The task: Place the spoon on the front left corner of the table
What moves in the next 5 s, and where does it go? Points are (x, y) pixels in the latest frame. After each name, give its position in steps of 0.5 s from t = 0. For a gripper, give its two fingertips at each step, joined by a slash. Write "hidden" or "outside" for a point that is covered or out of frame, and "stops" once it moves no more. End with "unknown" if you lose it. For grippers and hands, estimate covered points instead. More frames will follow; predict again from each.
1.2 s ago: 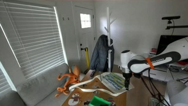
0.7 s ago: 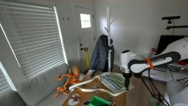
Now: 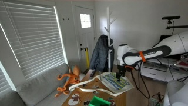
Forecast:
gripper: (123, 77)/(119, 81) (114, 70)/(108, 72) (113, 70)/(106, 71) (110, 70)/(104, 71) (107, 73)/(101, 73) (104, 75)/(100, 75) (101, 75)/(99, 76) (100, 76)/(99, 76) (101, 75)/(98, 75) (102, 76)/(97, 77) (100, 77)/(99, 77)

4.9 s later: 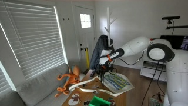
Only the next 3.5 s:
metal spoon: (100, 76) (100, 76) (100, 74) (98, 78) (93, 84) (87, 89) (78, 94) (77, 99)
gripper: (101, 77)/(98, 77) (100, 77)/(99, 77) (99, 74)/(98, 74) (98, 78)/(97, 78) (95, 86)/(94, 87) (84, 84)/(84, 84) (77, 93)/(76, 93) (76, 100)/(76, 101)

